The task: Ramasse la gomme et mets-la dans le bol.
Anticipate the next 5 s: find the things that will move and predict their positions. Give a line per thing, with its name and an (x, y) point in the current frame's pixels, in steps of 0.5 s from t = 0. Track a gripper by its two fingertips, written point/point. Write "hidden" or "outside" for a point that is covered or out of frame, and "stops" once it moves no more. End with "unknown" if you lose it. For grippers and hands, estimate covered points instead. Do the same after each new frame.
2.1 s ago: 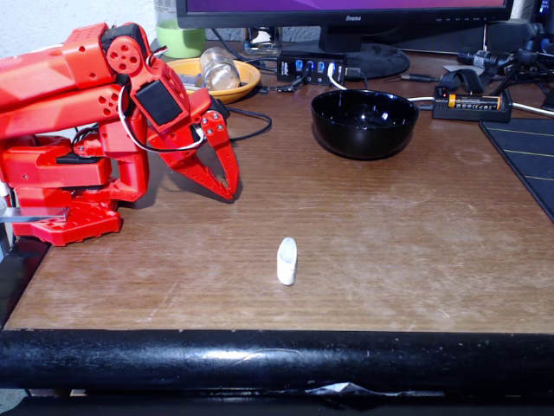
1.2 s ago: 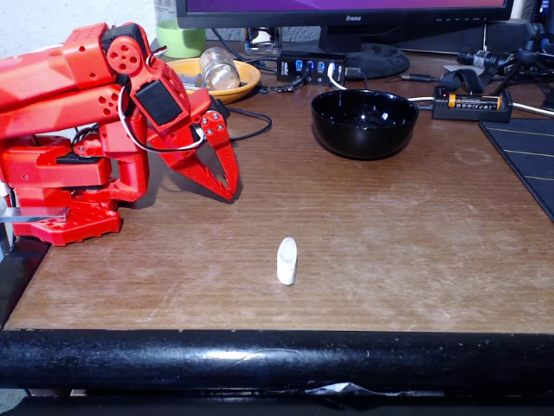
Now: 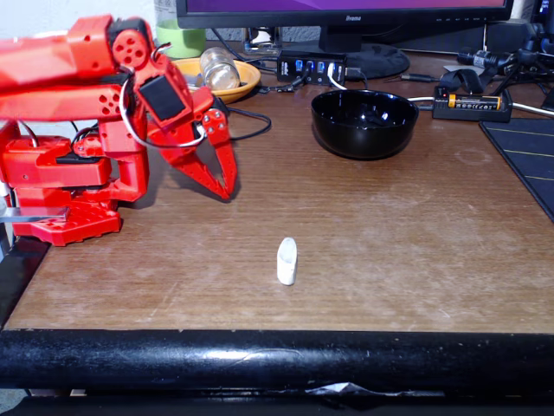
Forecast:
red robot gripper: (226, 198)/(230, 193) (216, 191)/(221, 186) (234, 192)/(240, 187) (236, 195)/(248, 190) (238, 195)/(271, 191) (242, 205)/(308, 198) (248, 230)/(325, 225) (244, 245)/(318, 245) (249, 252)/(321, 253) (255, 258)/(325, 259) (254, 263)/(320, 264)

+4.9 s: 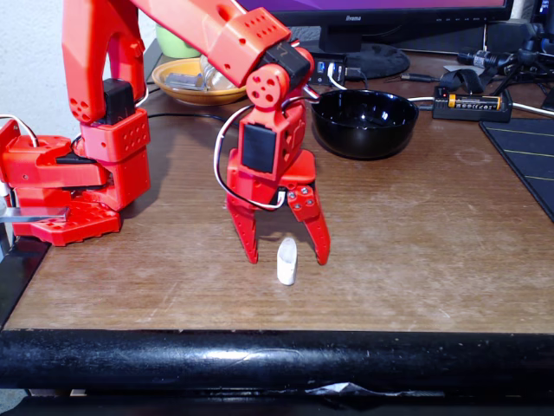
white eraser: (287, 261) (287, 261) (272, 263) (253, 211) (243, 131) (266, 84) (312, 62) (333, 61) (349, 91) (353, 94) (357, 97)
red robot gripper: (254, 263)/(322, 263) (256, 263)/(311, 264) (255, 265)/(289, 264) (240, 216)/(265, 211) (230, 140)/(254, 122) (252, 96)/(267, 76) (299, 73)/(313, 52) (319, 71)/(333, 52) (336, 101)/(351, 82) (340, 103)/(354, 85) (344, 106)/(358, 88)

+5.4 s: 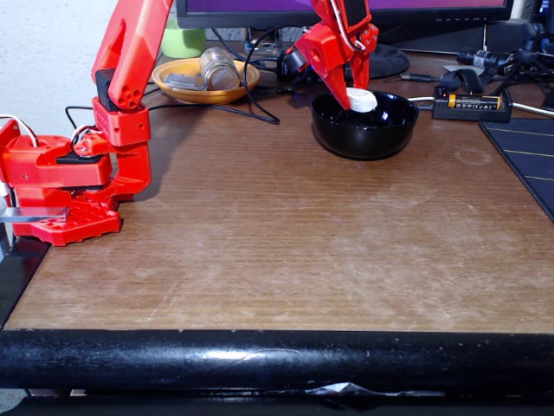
white eraser: (360, 100) (355, 121) (351, 133) stops
red robot gripper: (347, 108)/(361, 90) (344, 110)/(352, 102) (339, 100)/(344, 96) (326, 103)/(331, 98) (287, 115)/(291, 110) (251, 137)/(255, 132) (233, 160)/(238, 155) (228, 190)/(233, 185) (229, 196)/(233, 191) stops

